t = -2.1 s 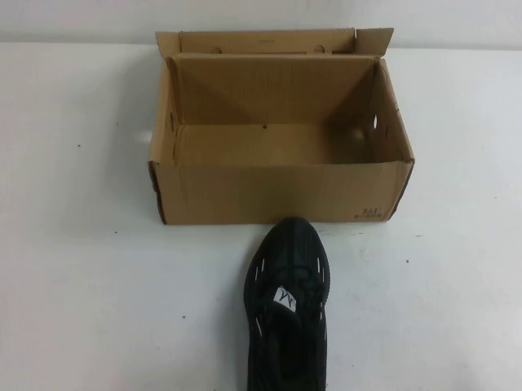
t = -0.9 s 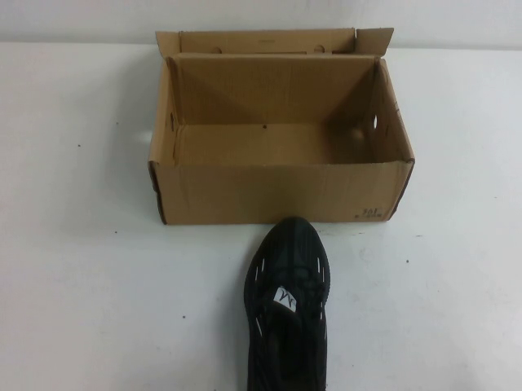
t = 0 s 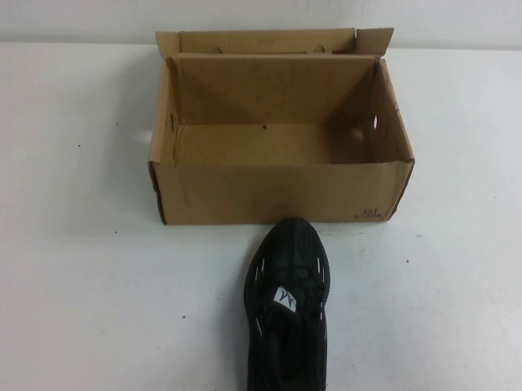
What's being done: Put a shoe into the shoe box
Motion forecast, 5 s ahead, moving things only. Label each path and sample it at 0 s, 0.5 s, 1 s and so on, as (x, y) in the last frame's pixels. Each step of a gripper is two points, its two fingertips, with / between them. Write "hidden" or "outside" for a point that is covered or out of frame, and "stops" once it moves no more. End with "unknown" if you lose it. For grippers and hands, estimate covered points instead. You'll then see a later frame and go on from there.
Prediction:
black sneaker: (287, 311) (287, 311) (287, 311) (287, 311) (287, 311) (287, 311) (287, 311) (287, 311) (287, 311) (288, 314) (268, 322)
robot's right gripper: outside outside outside outside outside (501, 178)/(503, 178) (404, 199)/(413, 190) (324, 308)/(342, 263) (274, 313)/(290, 266) (286, 302)/(287, 296) (269, 291)/(270, 287)

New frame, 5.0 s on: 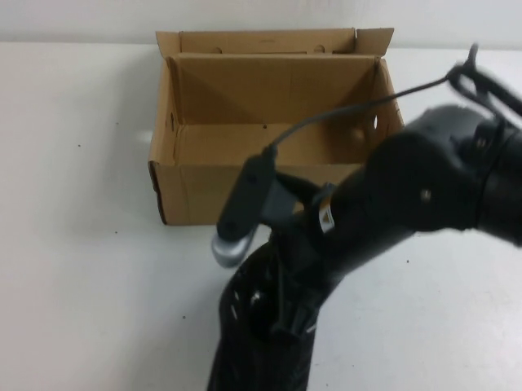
black sneaker: (268, 322) (183, 220) (212, 191) (214, 189) (216, 187) (219, 186) (210, 196) (199, 209) (184, 226) (206, 254) (223, 275)
robot's left gripper: outside outside/(22, 317) (29, 206)/(82, 262) (91, 169)/(134, 225) (130, 156)/(173, 204) (181, 191)/(186, 197) (173, 199)/(177, 204) (149, 200)/(153, 206) (119, 214)/(121, 221) (132, 259)/(133, 267) (140, 254)/(141, 262)
robot's right gripper: (269, 291)/(270, 287) (217, 159)/(220, 156) (239, 139)/(241, 137) (220, 132)/(223, 130) (209, 121)/(212, 120) (224, 137)/(227, 136) (217, 95)/(249, 66) (263, 74)/(287, 24) (281, 164)/(294, 104) (254, 262)/(270, 179) (239, 243)/(242, 225)

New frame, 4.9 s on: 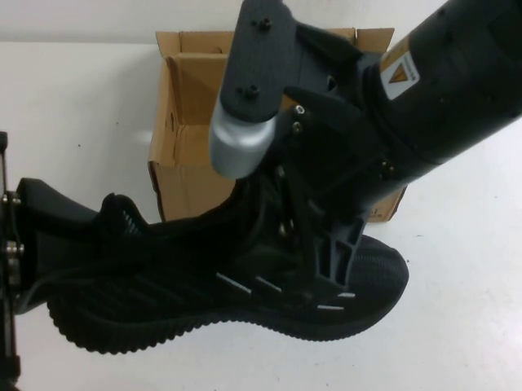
black sneaker: (223, 275) (222, 272) (243, 285) (303, 181) (294, 94) (286, 79) (276, 95) (273, 130) (273, 139) (271, 130) (271, 130)
robot's left gripper: (139, 255)/(140, 262) (141, 240)/(142, 250) (112, 134)/(156, 192) outside/(5, 54) outside outside outside outside outside outside outside
robot's right gripper: (236, 260)/(247, 205) (238, 235)/(238, 230) (242, 241)/(243, 236) (297, 133)/(298, 130) (283, 64)/(284, 61) (275, 55)/(276, 52) (267, 73)/(268, 70) (261, 104)/(263, 101) (260, 58)/(275, 33) outside outside

